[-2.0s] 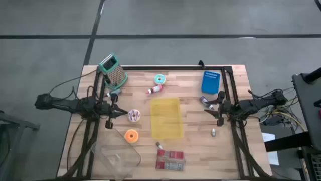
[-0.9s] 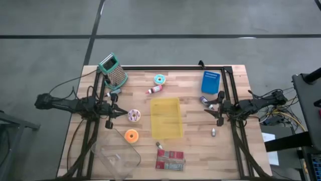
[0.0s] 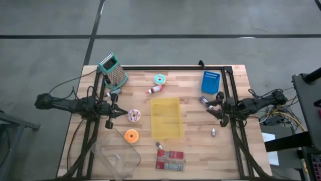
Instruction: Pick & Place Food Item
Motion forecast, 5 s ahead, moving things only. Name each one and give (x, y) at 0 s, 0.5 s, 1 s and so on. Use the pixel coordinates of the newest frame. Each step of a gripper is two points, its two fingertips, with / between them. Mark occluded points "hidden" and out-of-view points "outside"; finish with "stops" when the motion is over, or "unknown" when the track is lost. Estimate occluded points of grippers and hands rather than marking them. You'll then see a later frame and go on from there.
robot's right gripper: (206, 110)/(205, 104) (204, 108)/(204, 101) (204, 104)/(209, 103) (208, 112)/(215, 111) (213, 125)/(219, 125) (212, 131)/(218, 131) (211, 131)/(218, 132) (211, 132)/(216, 132) (212, 132)/(214, 133) (212, 127)/(215, 127) (214, 101)/(217, 101)

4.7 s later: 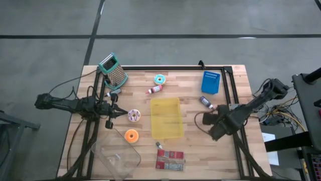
robot's right gripper: (214, 117)/(216, 117) (216, 93)/(218, 93) (209, 78)/(211, 78) (208, 84)/(210, 84) (208, 89)/(211, 90) (207, 88)/(212, 88) (207, 83)/(212, 83) (208, 101)/(211, 99) (208, 105)/(211, 103) (208, 106)/(211, 104) (207, 108)/(211, 106)

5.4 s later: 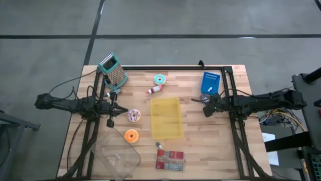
dark blue food coloring bottle: (207, 102) (207, 102) (208, 95) (209, 89) hidden hidden hidden hidden hidden hidden hidden
robot's right gripper: (207, 108)/(210, 106) (207, 107)/(210, 106) (204, 108)/(207, 107) (203, 99)/(206, 98) (212, 89)/(216, 89) (211, 88)/(214, 88) (207, 90)/(210, 91) (206, 91)/(210, 91) (206, 91)/(211, 91) (208, 87)/(213, 88) (207, 87)/(212, 87)

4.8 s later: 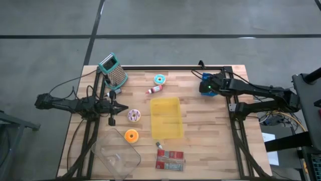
robot's right gripper: (207, 86)/(212, 86) (203, 91)/(208, 91) (203, 91)/(209, 91) (204, 90)/(209, 90) (204, 87)/(209, 88) (199, 88)/(204, 88) (183, 101)/(186, 98) (177, 117)/(178, 112) (166, 131)/(168, 125) (160, 143)/(162, 138) (158, 146)/(161, 141)

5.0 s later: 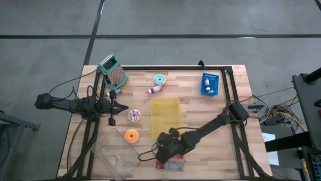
yellow plastic tray: (167, 118) (167, 118) (172, 117) (180, 117) stops

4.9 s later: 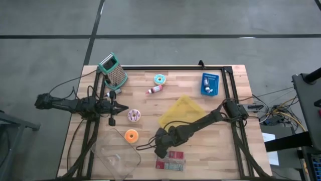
robot's right gripper: (161, 145)/(162, 143) (158, 144)/(159, 142) (165, 125)/(166, 123) (185, 100)/(187, 99) (207, 92)/(209, 92) (210, 86)/(212, 86) (205, 92)/(207, 91) (204, 104)/(206, 104) (209, 109)/(211, 109) (211, 109)/(217, 107) (210, 110)/(216, 108)

